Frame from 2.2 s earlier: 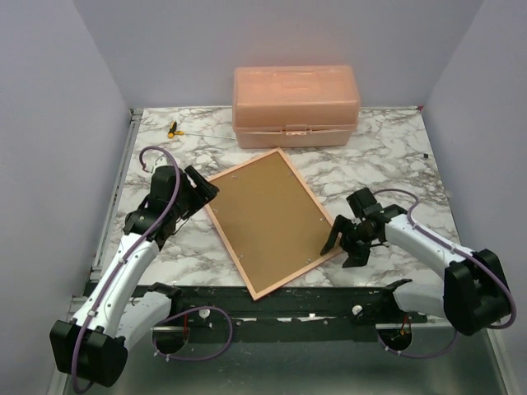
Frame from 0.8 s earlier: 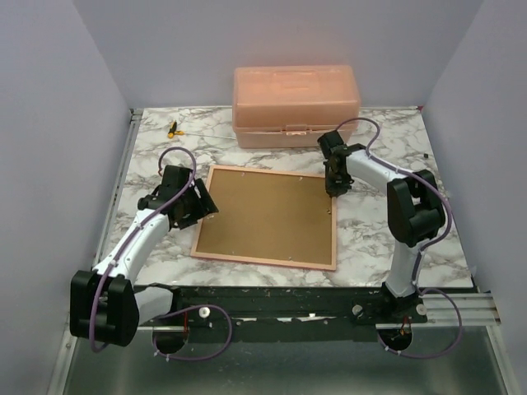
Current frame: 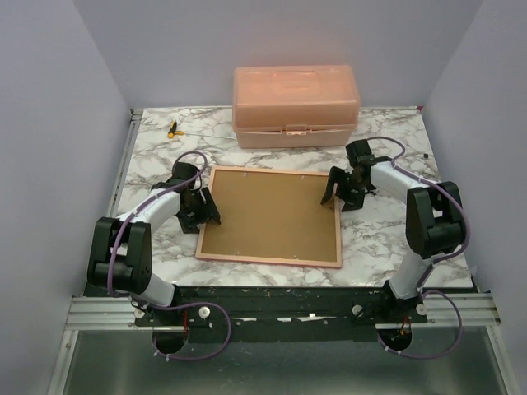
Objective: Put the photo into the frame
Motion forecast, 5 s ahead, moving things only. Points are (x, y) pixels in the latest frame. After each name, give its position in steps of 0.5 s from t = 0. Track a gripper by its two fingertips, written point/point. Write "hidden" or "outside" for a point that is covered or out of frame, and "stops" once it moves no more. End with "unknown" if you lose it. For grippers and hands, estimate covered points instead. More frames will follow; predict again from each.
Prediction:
pink picture frame with photo: (273, 216) (280, 216) (280, 216) (280, 216) (280, 216) (280, 216) (280, 216) (280, 216) (280, 216) (282, 218) (292, 233)
robot's left gripper: (201, 230)/(219, 221) (210, 236)/(228, 228) (210, 236)/(228, 228) (210, 236)/(228, 228) (210, 236)/(228, 228) (210, 236)/(228, 228) (211, 236)/(228, 228) (211, 235)/(228, 228) (199, 227)/(219, 219) (214, 237)/(234, 231) (222, 256)/(243, 251)
robot's right gripper: (323, 202)/(343, 209) (332, 204)/(352, 208) (339, 204)/(356, 207) (342, 205)/(351, 206) (340, 203)/(352, 205) (335, 205)/(351, 207) (341, 208)/(347, 210) (343, 207)/(347, 208) (327, 205)/(346, 211) (328, 205)/(348, 213) (339, 217)/(360, 224)

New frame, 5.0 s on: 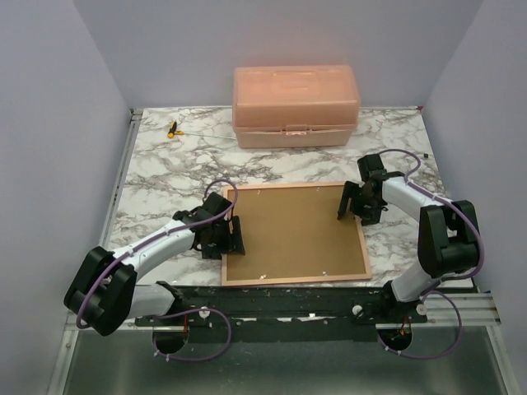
robot's left gripper: (221, 256)/(243, 251) (220, 238)/(240, 236) (219, 242)/(236, 240) (222, 242)/(233, 241) (224, 242)/(234, 241) (223, 243)/(235, 240) (224, 242)/(231, 240) (222, 241)/(234, 237) (224, 239)/(226, 239) (222, 240)/(227, 238) (220, 237)/(234, 232)

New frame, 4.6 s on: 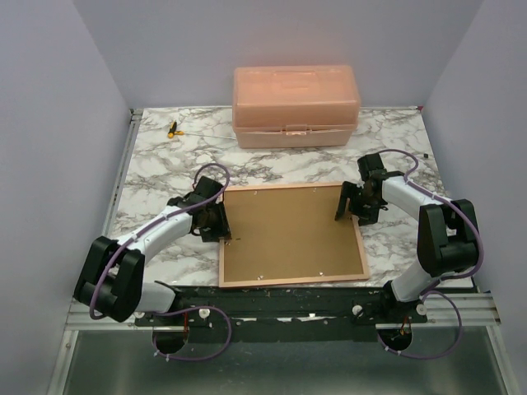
pink picture frame with photo: (291, 234) (289, 233) (280, 214) (276, 207) (276, 207) (276, 207) (281, 197) (274, 186) (274, 183) (273, 182) (270, 178)
robot's left gripper: (221, 239)/(230, 236) (221, 238)/(235, 232) (213, 213)/(228, 206) (201, 203)/(224, 193) (205, 209)/(229, 204) (228, 222)/(251, 224) (241, 218)/(266, 229) (267, 212)/(289, 235) (276, 210)/(291, 237) (277, 201)/(287, 221) (277, 206)/(280, 215)
robot's right gripper: (336, 218)/(357, 224) (335, 217)/(356, 224) (326, 201)/(345, 210) (322, 199)/(344, 210) (334, 228)/(356, 238) (338, 244)/(348, 248) (342, 244)/(342, 244) (344, 224)/(345, 225) (342, 218)/(343, 218) (341, 217)/(342, 217) (329, 189)/(347, 200)

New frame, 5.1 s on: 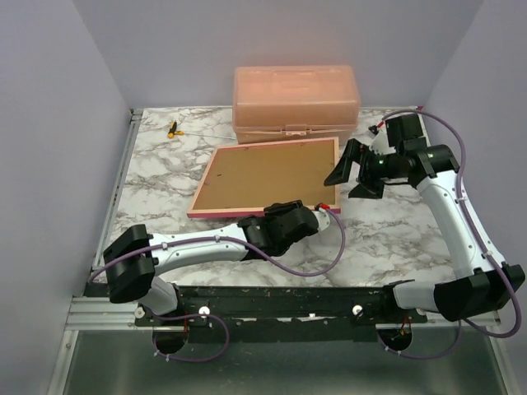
pink picture frame with photo: (269, 177) (256, 186) (244, 194) (243, 195) (239, 198) (228, 209) (231, 210) (231, 213) (226, 212) (231, 202) (239, 205)
robot's left gripper: (276, 205)/(279, 213) (262, 200)/(266, 208) (255, 206)/(260, 215) (254, 209)/(259, 218) (254, 208)/(259, 217) (252, 212)/(257, 220) (254, 213)/(259, 221) (253, 209)/(258, 218) (245, 177)/(270, 206) (248, 174)/(276, 202) (252, 191)/(279, 204)
robot's right gripper: (327, 182)/(349, 194) (331, 156)/(352, 162) (335, 154)/(354, 137) (329, 208)/(334, 172) (321, 226)/(320, 194) (296, 216)/(297, 188) (292, 211)/(292, 188) (290, 204)/(289, 191) (292, 202)/(291, 192) (290, 184)/(291, 178) (303, 189)/(305, 188)

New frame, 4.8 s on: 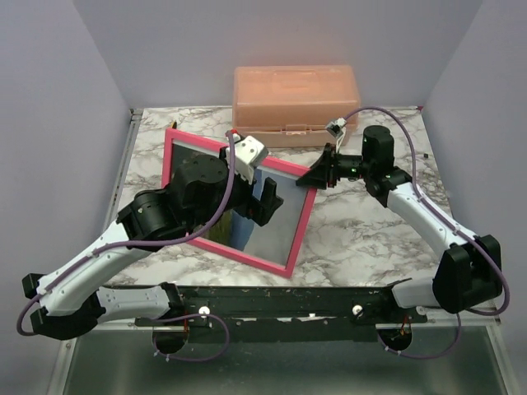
pink picture frame with photo: (237, 202) (243, 208) (249, 214) (253, 218) (251, 220) (249, 222) (262, 217) (272, 212) (273, 211) (273, 214) (273, 220)
robot's left gripper: (254, 178)/(282, 199) (252, 207)/(277, 216) (254, 212)/(277, 221) (254, 210)/(276, 221) (251, 210)/(276, 218) (249, 214)/(273, 221) (235, 208)/(260, 210) (195, 221)/(221, 212) (199, 236)/(223, 227) (208, 247)/(233, 241) (233, 290)/(258, 288)
robot's right gripper: (296, 182)/(297, 179) (305, 193)/(307, 193) (309, 203)/(318, 205) (321, 190)/(344, 194) (316, 212)/(339, 220) (309, 225)/(316, 227) (325, 212)/(327, 213) (328, 198)/(349, 200) (320, 217)/(342, 227) (315, 198)/(336, 207) (313, 189)/(335, 197)

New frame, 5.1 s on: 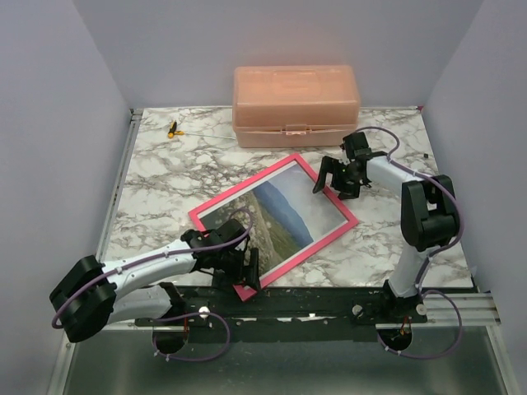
pink picture frame with photo: (273, 221) (278, 218) (278, 218) (277, 224) (278, 229) (283, 222) (287, 216) stops
robot's left gripper: (235, 291)/(261, 290) (256, 286)/(281, 288) (247, 274)/(274, 279) (243, 242)/(269, 243) (220, 236)/(245, 229) (220, 240)/(244, 231) (223, 236)/(247, 228) (217, 201)/(239, 195) (180, 190)/(206, 186) (163, 197)/(194, 193) (156, 190)/(186, 184)
robot's right gripper: (315, 191)/(338, 198) (334, 197)/(359, 207) (318, 238)/(342, 249) (321, 238)/(331, 241) (330, 220)/(334, 221) (331, 203)/(336, 203) (332, 200)/(337, 200) (318, 180)/(345, 184) (337, 182)/(362, 189) (358, 184)/(386, 190) (363, 195)/(390, 203)

